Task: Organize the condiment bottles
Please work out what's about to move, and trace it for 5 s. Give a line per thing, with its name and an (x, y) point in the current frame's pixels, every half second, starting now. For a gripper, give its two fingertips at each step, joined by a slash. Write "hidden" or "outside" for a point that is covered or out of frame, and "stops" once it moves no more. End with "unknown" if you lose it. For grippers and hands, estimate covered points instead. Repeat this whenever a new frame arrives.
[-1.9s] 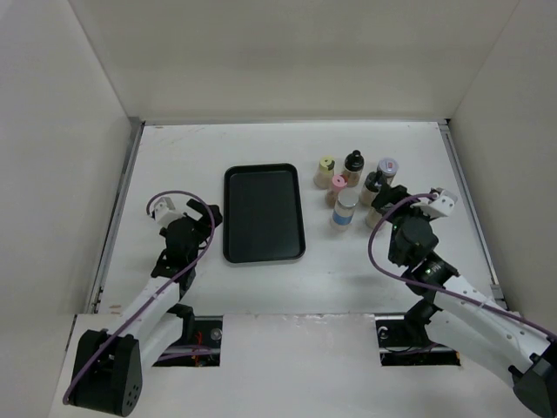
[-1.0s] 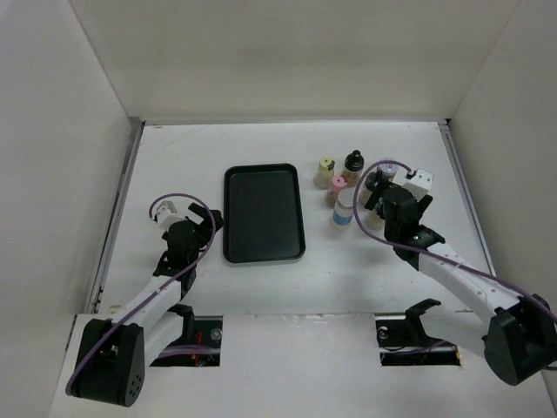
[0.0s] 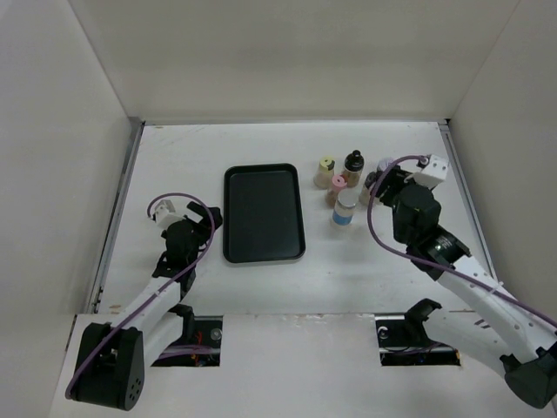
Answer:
clear-top grinder bottle: hidden (251, 180) (244, 178) (240, 176) stops
black-cap bottle of pale powder: (372, 188) (372, 188) (372, 188) (372, 188) (372, 188) (372, 188) (372, 188) (373, 185) (365, 169) (290, 175) (263, 174)
robot's right gripper: (380, 171)/(403, 178) (263, 158)/(285, 154) (229, 170)/(247, 165) (226, 166)/(249, 161) (272, 141)/(283, 139) (365, 162)/(392, 170) (362, 170)/(388, 176) (368, 174)/(388, 180) (369, 143)/(391, 150) (268, 159)/(289, 157) (255, 161)/(274, 159)

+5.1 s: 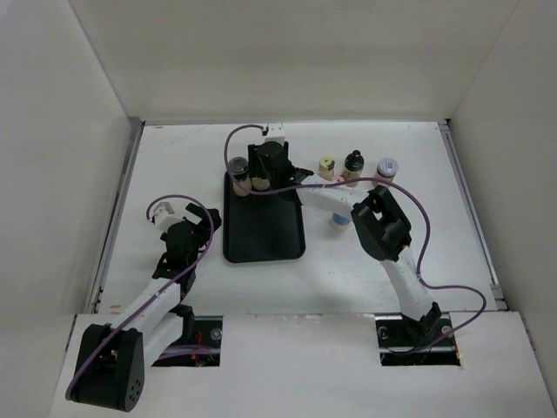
yellow-cap bottle: (325, 172) (325, 172) (325, 172) (323, 172) (320, 164) (254, 190) (244, 204) stops
blue-label white shaker: (344, 210) (344, 210) (344, 210) (344, 210) (344, 210) (344, 210) (344, 210) (344, 210) (344, 210) (344, 209) (284, 208)
robot's right gripper: (252, 163)/(272, 161) (269, 156)/(286, 154) (316, 153)/(338, 152) (317, 162)/(332, 160) (315, 153)/(329, 152) (251, 182)/(265, 176) (232, 199)/(250, 190) (276, 182)/(293, 177) (339, 191)/(370, 193) (336, 196)/(356, 197) (280, 189)/(301, 184)

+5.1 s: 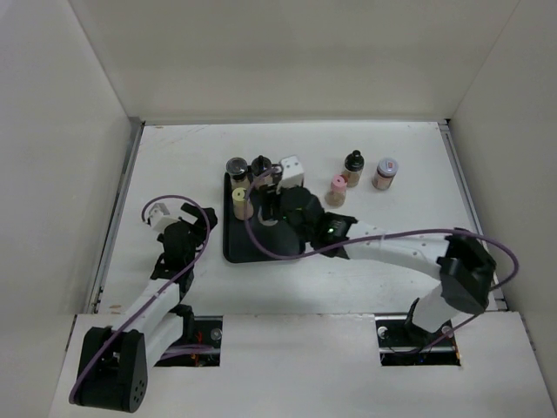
blue-label white shaker: (268, 207) (244, 233) stops
pink-cap bottle: (336, 191) (336, 191) (336, 191) hidden (336, 191) (326, 189) (267, 191) (266, 196) stops
robot's left gripper: (193, 228)/(211, 208) (185, 231)/(199, 210) (186, 231)/(200, 210) (189, 232)/(204, 211) stops
robot's right gripper: (259, 197)/(279, 189) (231, 228)/(248, 216) (228, 225)/(253, 209) (314, 172)/(332, 172) (331, 184)/(353, 185) (328, 175)/(344, 176) (263, 183)/(278, 180) (255, 191)/(278, 186) (302, 167)/(313, 166) (341, 161)/(367, 165) (347, 158)/(364, 161)

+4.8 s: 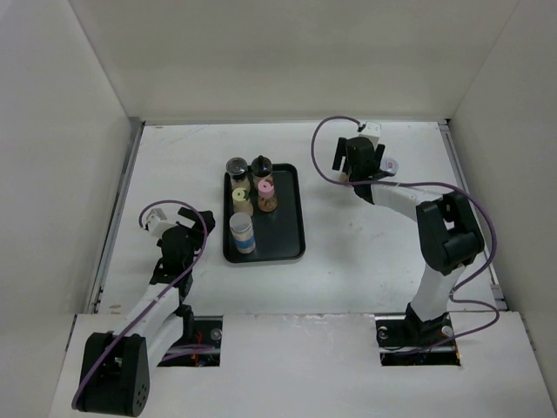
black-cap bottle of brown spice: (351, 169) (346, 178) (281, 214) (275, 224) (272, 230) stops
short jar with gray lid: (385, 173) (385, 173) (385, 173) (385, 173) hidden (385, 173) (384, 173) (345, 179) (301, 194) (284, 202) (283, 202)
robot's right gripper: (342, 158)/(366, 162) (341, 168)/(360, 170) (275, 204)/(295, 199) (256, 226)/(282, 216) (350, 171)/(360, 174) (377, 161)/(402, 171) (379, 160)/(396, 167) (346, 165)/(366, 169) (282, 185)/(301, 182) (272, 195)/(292, 191) (292, 171)/(320, 172)

